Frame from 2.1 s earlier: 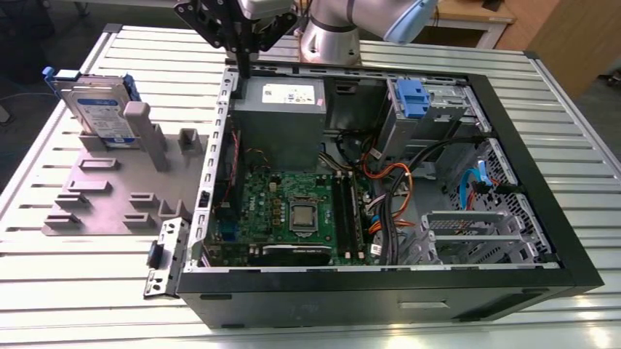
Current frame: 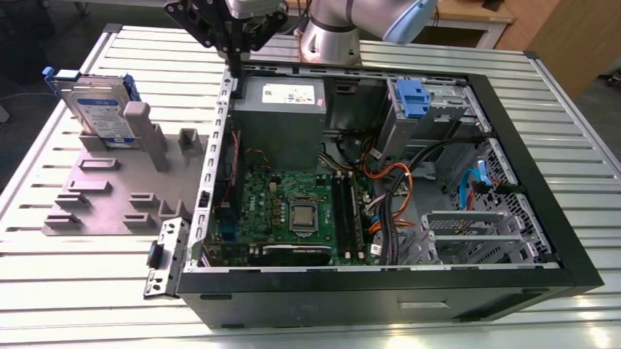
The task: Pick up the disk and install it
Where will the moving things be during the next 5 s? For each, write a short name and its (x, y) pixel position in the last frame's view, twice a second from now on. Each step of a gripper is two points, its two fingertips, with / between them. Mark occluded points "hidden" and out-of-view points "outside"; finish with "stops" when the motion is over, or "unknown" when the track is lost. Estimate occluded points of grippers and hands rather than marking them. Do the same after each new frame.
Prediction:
gripper: (241, 73)/(240, 73) (239, 73)/(239, 73) (238, 73)/(238, 73) (236, 73)/(235, 73) (232, 73)/(232, 73) (230, 73)/(229, 73) (229, 73)/(229, 73) (228, 73)/(228, 73) (224, 73)/(223, 73) (220, 73)/(219, 73) (217, 73)/(217, 73)

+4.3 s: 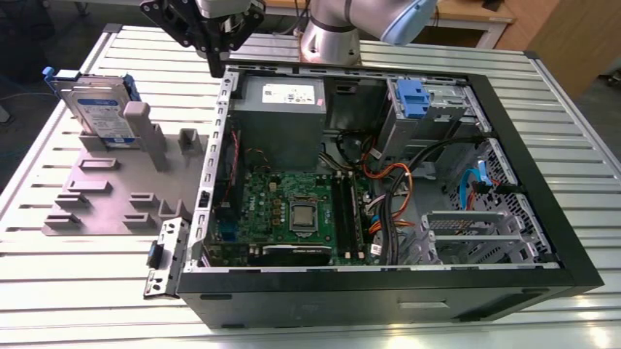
gripper: (221, 73)/(221, 73) (218, 73)/(218, 73) (217, 73)/(217, 73) (217, 72)/(216, 72) (215, 68)/(214, 68) (204, 67)/(204, 67) (194, 66)/(194, 66) (191, 66)/(191, 66) stops

